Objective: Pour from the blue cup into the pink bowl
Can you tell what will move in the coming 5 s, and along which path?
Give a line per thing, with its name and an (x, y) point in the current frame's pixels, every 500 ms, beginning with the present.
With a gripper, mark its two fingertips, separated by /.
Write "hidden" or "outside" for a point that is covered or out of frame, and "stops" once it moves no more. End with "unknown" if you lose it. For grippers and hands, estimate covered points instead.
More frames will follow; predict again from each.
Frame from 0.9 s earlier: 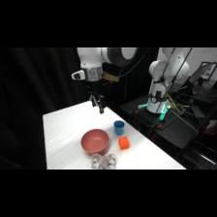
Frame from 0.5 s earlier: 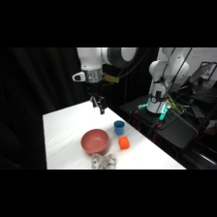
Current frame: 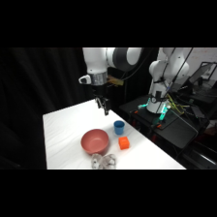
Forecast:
blue cup: (119, 127) (119, 127) (119, 127) (119, 127) (118, 127) (116, 126) (112, 119) (105, 120) (95, 123) (92, 124) (95, 117)
gripper: (100, 107)/(106, 114) (111, 111)/(118, 118) (117, 118)/(124, 126) (118, 124)/(124, 133) (119, 130)/(122, 134) (117, 131)/(118, 131) (113, 122)/(114, 123) (109, 122)/(110, 123) (97, 125)/(98, 125) (95, 125)/(95, 125) (99, 115)/(99, 114)

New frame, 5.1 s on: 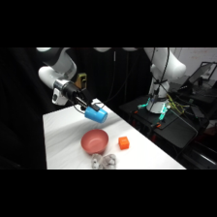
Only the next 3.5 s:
blue cup: (96, 114) (95, 113) (94, 115) (95, 116) (97, 117) (101, 121) stops
gripper: (100, 111)/(100, 111) (100, 110)/(100, 109) (97, 111)/(97, 111) (95, 113)/(95, 113) (98, 117)/(98, 118) (102, 124)/(102, 125) (101, 124)/(102, 125) (102, 121)/(104, 126)

